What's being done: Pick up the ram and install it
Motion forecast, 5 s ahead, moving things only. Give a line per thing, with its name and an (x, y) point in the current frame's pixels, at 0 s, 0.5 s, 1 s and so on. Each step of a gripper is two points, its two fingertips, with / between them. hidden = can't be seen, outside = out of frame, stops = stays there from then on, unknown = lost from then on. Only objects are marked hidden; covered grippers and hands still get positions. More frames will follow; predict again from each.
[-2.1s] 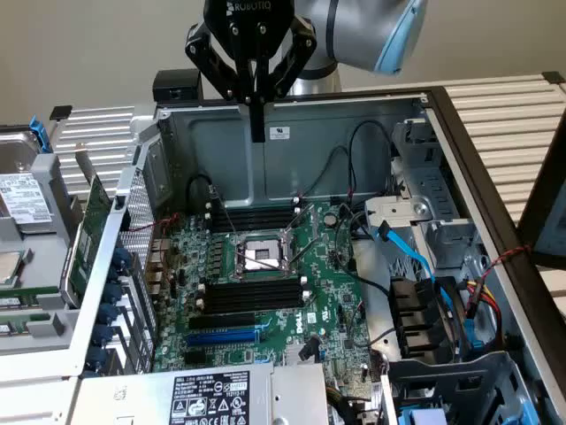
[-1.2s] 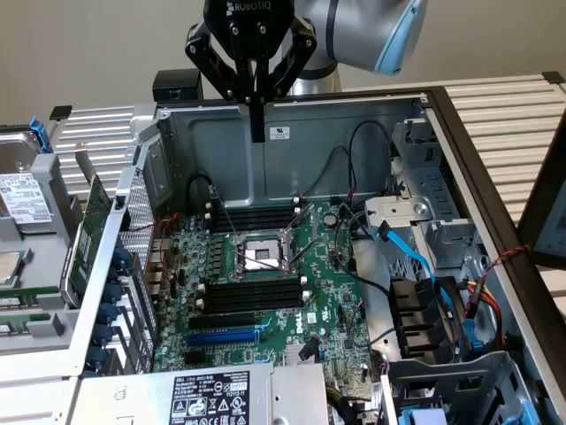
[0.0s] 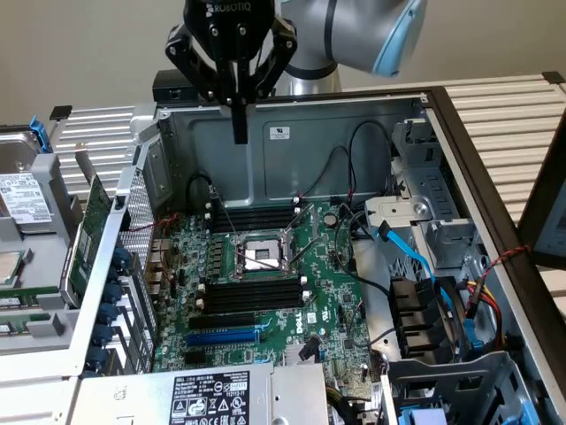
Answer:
black two-finger gripper: (238, 143)/(245, 143) (217, 145)/(224, 145) (196, 147)/(203, 147) (176, 149)/(183, 149) (155, 151)/(162, 151) (133, 152)/(140, 152) (112, 154)/(119, 154) (92, 155)/(99, 155) (72, 157)/(79, 157) (52, 159)/(59, 159) (33, 162)/(40, 162)

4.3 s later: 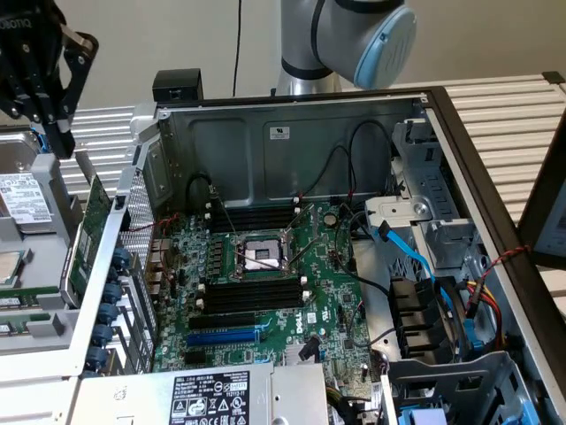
black two-finger gripper: (60, 158)/(67, 158) (41, 161)/(48, 161) (22, 164)/(29, 164) (6, 166)/(13, 166) outside outside outside outside outside outside outside

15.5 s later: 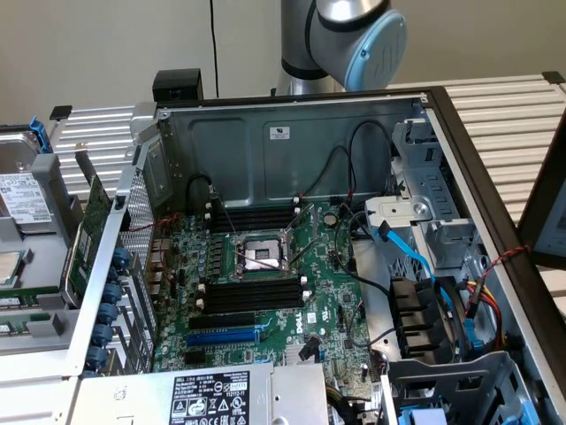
black two-finger gripper: outside outside outside outside outside outside (2, 264)/(0, 298) (4, 269)/(0, 303) (7, 274)/(0, 308) (10, 280)/(1, 314) (13, 289)/(4, 321)

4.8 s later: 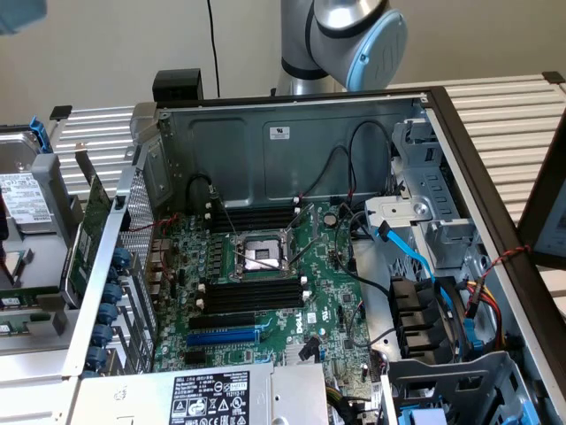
green RAM stick: (12, 325) (12, 325) (12, 325) (12, 325) (12, 325) (12, 325) (12, 325) (10, 319) (8, 311) (4, 300) (3, 289)
black two-finger gripper: (11, 284)/(2, 318) (16, 296)/(6, 325) (19, 304)/(10, 330) (20, 309)/(11, 331) (21, 313)/(13, 332) (21, 318)/(15, 332) (19, 324)/(17, 331) (16, 318)/(14, 324) (10, 309)/(9, 314) (3, 298)/(1, 303) outside

